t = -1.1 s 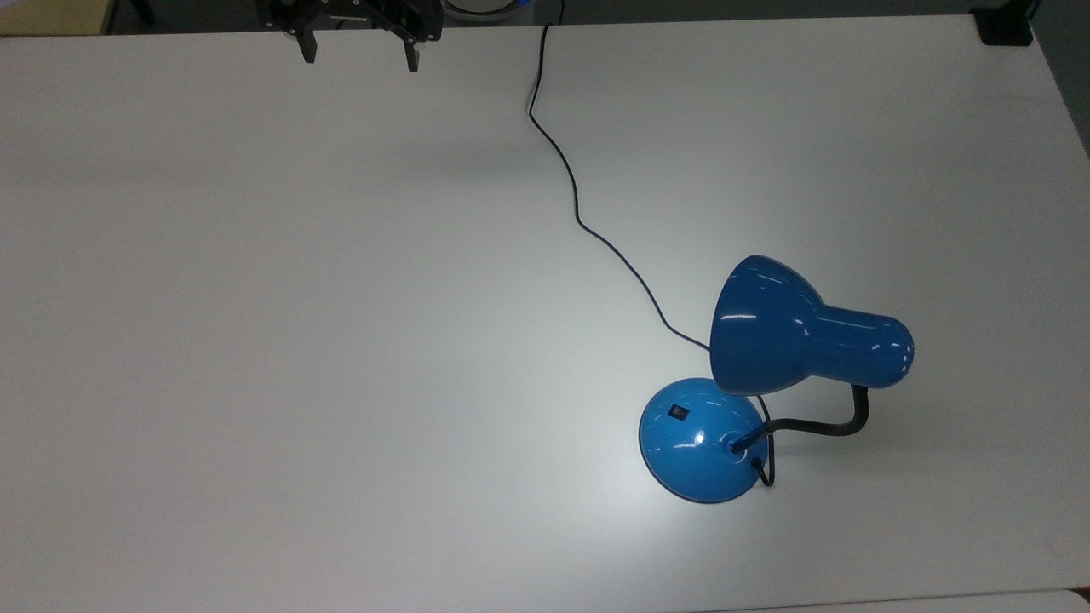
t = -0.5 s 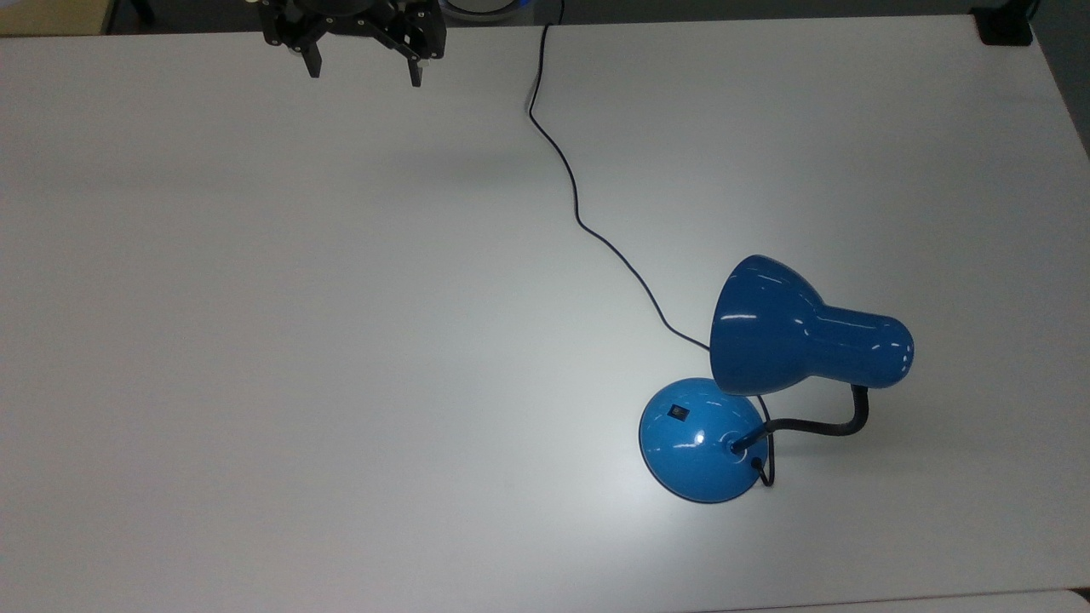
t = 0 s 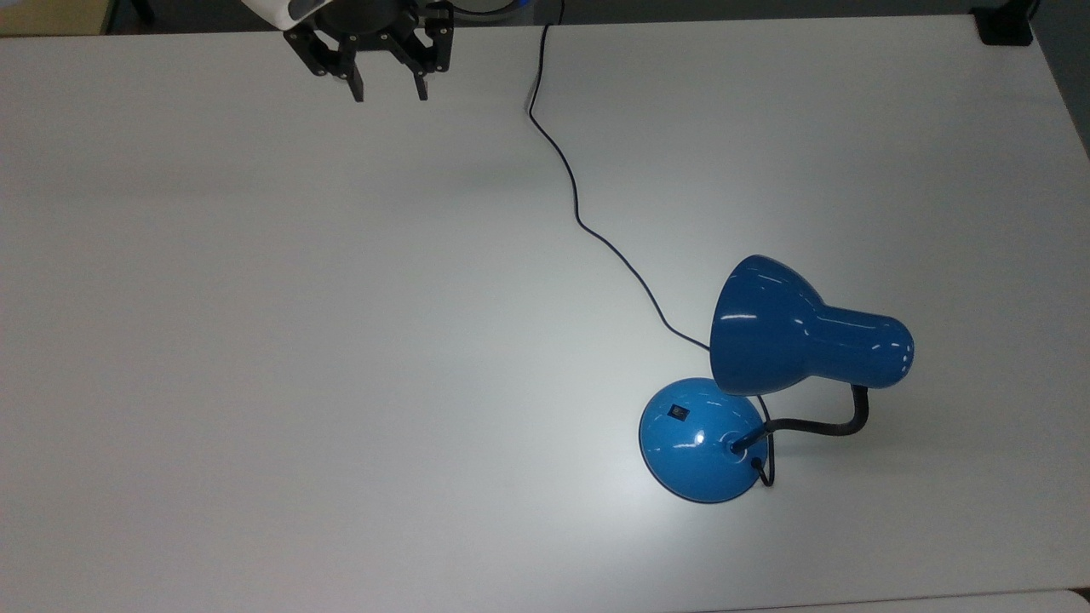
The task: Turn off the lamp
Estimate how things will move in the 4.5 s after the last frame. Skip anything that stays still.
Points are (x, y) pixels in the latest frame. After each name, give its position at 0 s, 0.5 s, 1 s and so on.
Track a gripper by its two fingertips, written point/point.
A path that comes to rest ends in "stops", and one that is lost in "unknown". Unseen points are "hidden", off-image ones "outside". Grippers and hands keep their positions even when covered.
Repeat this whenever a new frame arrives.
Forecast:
gripper: (368, 94)/(424, 92) (485, 175)/(486, 175) (581, 286)/(582, 285) (640, 360)/(640, 360) (651, 390)/(651, 389) (671, 411)/(672, 410) (673, 412)/(673, 411) (659, 408)/(660, 408) (555, 259)/(556, 259) (396, 125)/(443, 126)

